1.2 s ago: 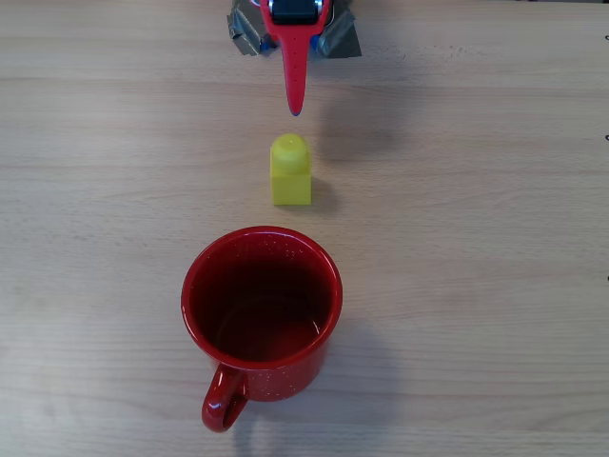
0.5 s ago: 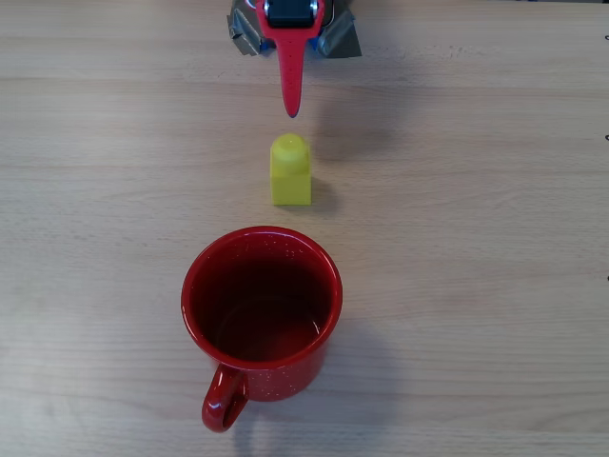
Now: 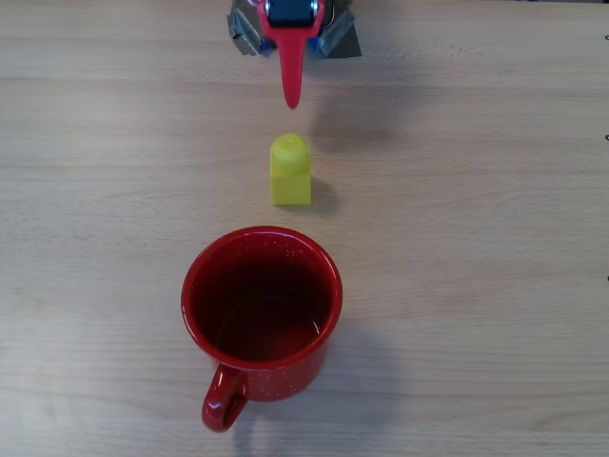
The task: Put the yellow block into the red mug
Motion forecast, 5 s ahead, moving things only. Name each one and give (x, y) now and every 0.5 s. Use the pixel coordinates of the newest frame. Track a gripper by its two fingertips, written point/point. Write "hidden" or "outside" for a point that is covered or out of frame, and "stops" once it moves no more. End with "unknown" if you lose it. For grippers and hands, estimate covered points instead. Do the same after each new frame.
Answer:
yellow block: (290, 171) (290, 171) (290, 171) (290, 171) (290, 171) (290, 171) (290, 168) (290, 162) (283, 130) stops
red and blue gripper: (292, 106)/(292, 107) (290, 98)/(290, 97) (288, 91)/(289, 88) (281, 131)/(285, 106) (278, 182)/(285, 132) (277, 214)/(286, 151) (281, 211)/(287, 158) (289, 192)/(289, 159) (282, 161)/(284, 131) (281, 167)/(283, 138) (281, 173)/(283, 144)

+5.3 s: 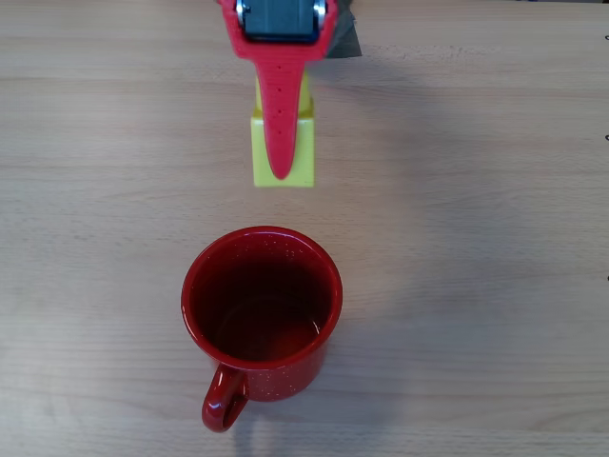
yellow block: (283, 130) (276, 197) (269, 263) (269, 280) (268, 297) (264, 307) stops
red and blue gripper: (281, 177)/(283, 148) (272, 241)/(275, 207) (264, 306)/(268, 267) (249, 321)/(266, 267) (234, 337)/(263, 267) (219, 291)/(255, 239) (222, 182)/(237, 170) (235, 93)/(240, 99) (257, 55)/(262, 63) (288, 70)/(290, 74) (295, 105)/(295, 107)

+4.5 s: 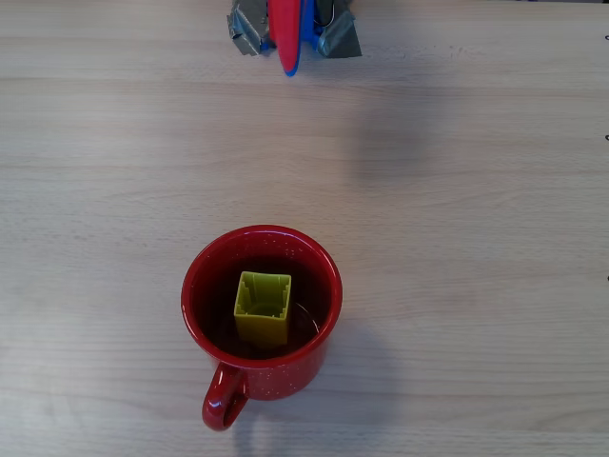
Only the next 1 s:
red and blue gripper: (288, 70)/(290, 74) (295, 105)/(295, 107) (295, 110)/(295, 111)

